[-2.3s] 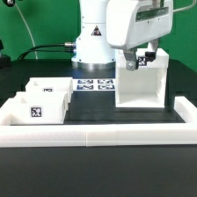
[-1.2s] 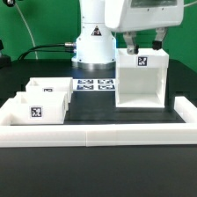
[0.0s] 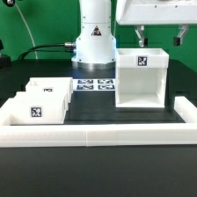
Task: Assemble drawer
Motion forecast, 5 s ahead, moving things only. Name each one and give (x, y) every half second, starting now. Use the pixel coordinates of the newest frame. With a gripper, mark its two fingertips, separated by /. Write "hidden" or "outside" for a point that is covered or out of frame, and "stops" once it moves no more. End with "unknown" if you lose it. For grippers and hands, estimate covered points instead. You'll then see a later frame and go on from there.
white drawer housing: (142, 78) (142, 78) (142, 78) (141, 78) (141, 78) (141, 79) (141, 86) (141, 89) (136, 88) (134, 86) (140, 85)
gripper: (147, 45)/(174, 45) (147, 46)/(174, 45) (148, 56)/(176, 55) (153, 59)/(171, 58) (162, 58)/(163, 58) (162, 58)/(163, 58) (162, 63)/(163, 63) (163, 66)/(165, 66) (163, 66)/(165, 66) (161, 65)/(163, 65) (164, 65)/(166, 65)

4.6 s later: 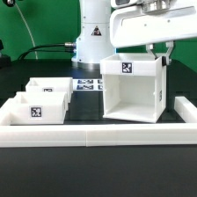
white drawer housing: (134, 86) (142, 85) (147, 84) (150, 84) (155, 85) (162, 90) (167, 95) stops
gripper: (162, 65)/(164, 64) (164, 66)/(166, 66) (164, 65)/(166, 65) (161, 68)/(162, 68) (162, 67)/(163, 67) (173, 73)/(174, 73) (184, 78)/(184, 78) (183, 78)/(188, 77) (181, 77)/(192, 73) (161, 52)/(180, 42) (151, 59)/(181, 51)

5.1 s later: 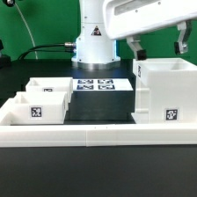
gripper: (142, 57)/(175, 51) (112, 50)/(149, 43) (96, 54)/(133, 51) (58, 70)/(92, 69) (62, 70)/(96, 68) (39, 88)/(70, 88) (47, 101)/(78, 101) (50, 109)/(80, 109) (54, 109)/(73, 110) (63, 109)/(64, 110) (63, 109)/(64, 110)

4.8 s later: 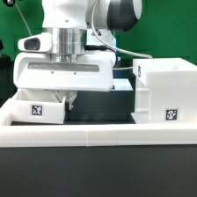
white drawer tray with knob: (39, 106) (42, 103) (46, 102) (51, 101) (62, 104) (73, 106) (82, 107) (90, 108) (90, 108) (91, 109) (89, 110)
gripper: (63, 109)/(64, 110) (66, 107)/(68, 107) (66, 101)/(68, 101) (72, 101)/(74, 101) (70, 102)/(72, 101) (85, 102)/(86, 102) (89, 103)/(89, 103) (94, 104)/(95, 104) (95, 104)/(96, 104) (99, 104)/(100, 103) (91, 105)/(91, 104)

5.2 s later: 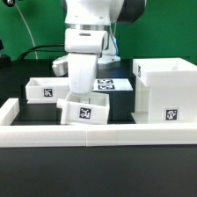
white drawer tray with knob: (85, 110) (86, 111) (87, 111) (95, 112) (98, 111) (102, 111) (104, 111) (99, 112) (94, 110) (100, 110) (111, 111)
gripper: (85, 105)/(85, 105) (83, 105)/(83, 105) (86, 105)/(86, 104) (92, 104)/(92, 103) (96, 105)/(96, 105) (100, 106)/(100, 105) (102, 106)/(102, 105) (93, 106)/(93, 105) (93, 106)/(93, 105) (93, 106)/(93, 105) (104, 107)/(104, 106)

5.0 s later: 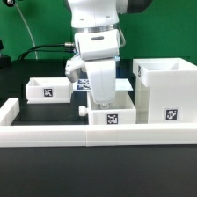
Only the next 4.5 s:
white drawer tray with knob: (111, 111) (111, 112) (118, 112) (122, 113) (122, 113) (123, 113) (124, 114) (125, 114) stops
gripper: (104, 107)/(104, 106) (105, 107)/(105, 106) (110, 107)/(110, 106) (113, 107)/(112, 107) (112, 108)/(112, 107) (115, 108)/(115, 107) (117, 107)/(117, 106) (118, 108)/(118, 108) (120, 108)/(120, 108) (120, 108)/(120, 108)

